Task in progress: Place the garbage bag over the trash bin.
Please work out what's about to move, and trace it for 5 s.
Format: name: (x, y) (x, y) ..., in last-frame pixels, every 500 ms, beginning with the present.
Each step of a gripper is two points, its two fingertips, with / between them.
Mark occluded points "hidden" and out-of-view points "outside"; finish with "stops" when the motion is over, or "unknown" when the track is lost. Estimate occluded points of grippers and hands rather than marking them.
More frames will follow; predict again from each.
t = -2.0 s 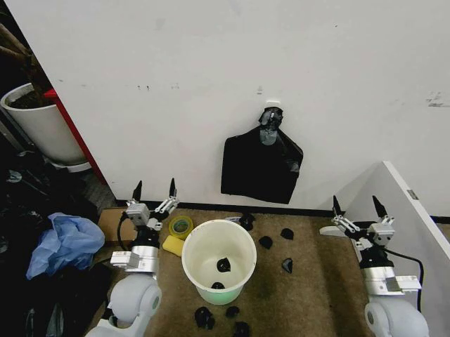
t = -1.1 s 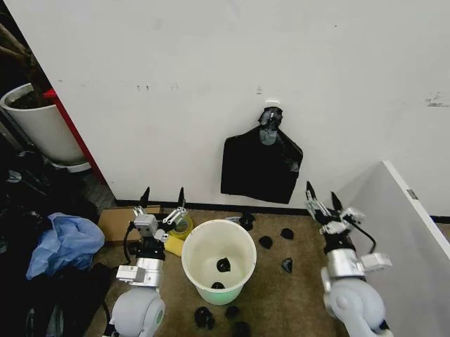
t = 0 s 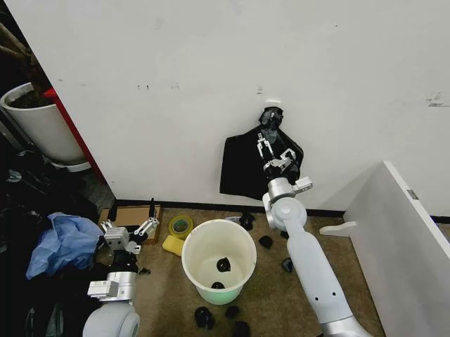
black garbage bag: (261, 161) (262, 161) (261, 162) (258, 165) (256, 168) (253, 171) (251, 177) (250, 176) stops
robot's left gripper: (119, 202)/(152, 200) (125, 204)/(158, 202) (127, 205)/(159, 204) (127, 203)/(159, 202) (128, 201)/(160, 200) (125, 198)/(158, 197) (125, 196)/(158, 195) (155, 183)/(183, 188) (196, 178)/(217, 195) (220, 170)/(237, 193) (229, 180)/(235, 192)
robot's right gripper: (264, 143)/(259, 130) (270, 137)/(269, 133) (268, 139)/(268, 139) (259, 170)/(259, 170) (251, 199)/(251, 199) (234, 237)/(234, 237) (235, 252)/(235, 252) (245, 224)/(240, 230) (242, 219)/(228, 234) (244, 217)/(227, 235) (245, 215)/(227, 233)

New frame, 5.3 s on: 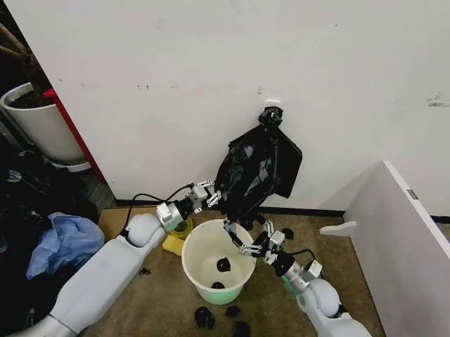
black garbage bag: (246, 176) (241, 173) (243, 173) (241, 173) (244, 176) (242, 181) (240, 187) (239, 213) (227, 216) (219, 220) (218, 235)
robot's left gripper: (227, 177)/(229, 180) (225, 174)/(226, 174) (224, 177)/(224, 177) (223, 176)/(223, 176) (218, 170)/(218, 170) (198, 176)/(198, 176) (202, 181)/(202, 181) (207, 204)/(207, 204) (192, 187)/(192, 187) (192, 205)/(193, 205) (190, 215)/(191, 215)
robot's right gripper: (249, 212)/(230, 230) (262, 204)/(246, 222) (260, 181)/(245, 179) (250, 187)/(244, 189) (261, 183)/(261, 183) (282, 199)/(282, 199) (270, 194)/(270, 194) (264, 202)/(263, 202) (251, 196)/(251, 196) (248, 215)/(248, 215) (249, 223)/(248, 223)

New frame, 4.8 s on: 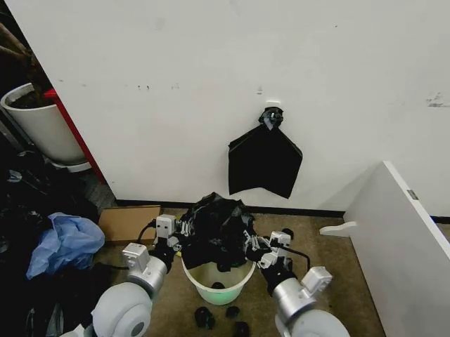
black garbage bag: (217, 231) (220, 241) (217, 255) (214, 266) (214, 268) (217, 266) (217, 268) (216, 270) (221, 268) stops
robot's left gripper: (192, 211)/(192, 211) (190, 225)/(190, 225) (184, 254)/(184, 254) (171, 272)/(171, 272) (166, 272)/(166, 272) (174, 267)/(174, 267) (169, 273)/(176, 272) (147, 280)/(171, 280) (164, 286)/(192, 292) (164, 260)/(190, 279) (173, 247)/(196, 273)
robot's right gripper: (242, 224)/(242, 224) (253, 231)/(253, 231) (255, 264)/(254, 264) (256, 288)/(256, 288) (265, 284)/(265, 284) (265, 275)/(264, 275) (259, 284)/(252, 287) (276, 289)/(253, 298) (266, 249)/(239, 260) (271, 217)/(247, 220) (252, 209)/(231, 217)

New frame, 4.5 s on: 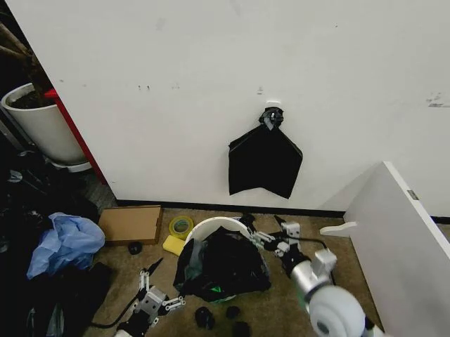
black garbage bag: (221, 265) (223, 265) (224, 265) (218, 266) (210, 266) (214, 255) (226, 247) (222, 263) stops
white trash bin: (219, 259) (220, 259) (220, 258) (219, 259) (218, 259) (229, 254) (244, 251) (239, 259) stops
robot's left gripper: (164, 260)/(190, 279) (173, 247)/(196, 273) (165, 237)/(193, 257) (163, 233)/(193, 248) (153, 229)/(185, 240) (149, 224)/(182, 233) (150, 220)/(183, 229) (151, 218)/(183, 228) (150, 238)/(179, 243) (149, 243)/(178, 243) (151, 240)/(179, 239)
robot's right gripper: (271, 217)/(247, 220) (252, 209)/(231, 217) (238, 206)/(221, 220) (238, 215)/(228, 228) (231, 225)/(228, 228) (256, 231)/(256, 231) (275, 247)/(274, 246) (278, 247)/(269, 244) (251, 238)/(232, 249) (253, 243)/(246, 247) (251, 244)/(247, 246)

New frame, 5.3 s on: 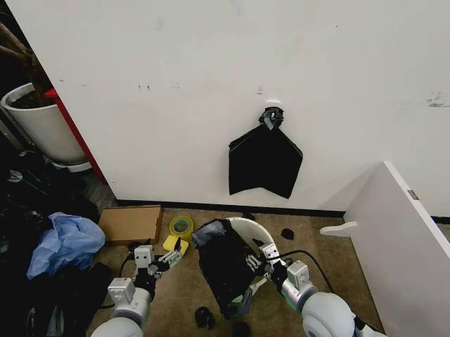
black garbage bag: (225, 265) (226, 265) (226, 265) (226, 265) (227, 264) (224, 262) (227, 249) (228, 237) (222, 221) (219, 220) (224, 227)
white trash bin: (239, 259) (240, 259) (240, 259) (240, 259) (238, 259) (233, 264) (230, 261) (223, 243) (220, 224) (217, 223) (222, 230)
robot's left gripper: (151, 241)/(179, 239) (164, 246)/(191, 242) (197, 255)/(221, 250) (203, 257)/(221, 253) (210, 256)/(215, 255) (200, 259)/(201, 259) (197, 251)/(197, 251) (187, 233)/(188, 233) (183, 214)/(184, 214) (181, 214)/(182, 214) (189, 218)/(189, 218)
robot's right gripper: (252, 242)/(242, 248) (252, 247)/(249, 249) (250, 248)/(250, 248) (249, 249)/(249, 249) (242, 249)/(242, 250) (250, 237)/(250, 237) (268, 220)/(268, 220) (279, 219)/(279, 219) (271, 223)/(267, 225) (298, 196)/(280, 208) (259, 202)/(249, 230)

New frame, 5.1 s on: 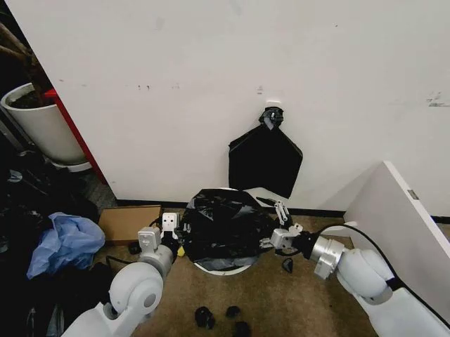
black garbage bag: (226, 228) (229, 228) (231, 231) (234, 232) (239, 230) (236, 215) (231, 207) (231, 202) (232, 203) (230, 201) (229, 199)
white trash bin: (224, 232) (228, 232) (231, 235) (229, 242) (236, 236) (235, 219) (231, 212) (230, 207) (231, 207) (230, 205) (229, 204)
robot's left gripper: (189, 218)/(190, 218) (193, 219)/(194, 219) (196, 221)/(197, 221) (194, 221)/(195, 221) (201, 209)/(201, 209) (199, 201)/(200, 201) (195, 202)/(195, 202) (197, 200)/(197, 200) (197, 199)/(197, 199) (196, 198)/(197, 198) (191, 195)/(192, 195)
robot's right gripper: (258, 200)/(247, 228) (246, 206)/(244, 218) (240, 211)/(240, 211) (259, 187)/(258, 187) (276, 191)/(276, 191) (271, 199)/(269, 200) (297, 221)/(285, 211) (267, 224)/(254, 211) (264, 227)/(248, 218) (254, 227)/(245, 224) (249, 230)/(249, 230)

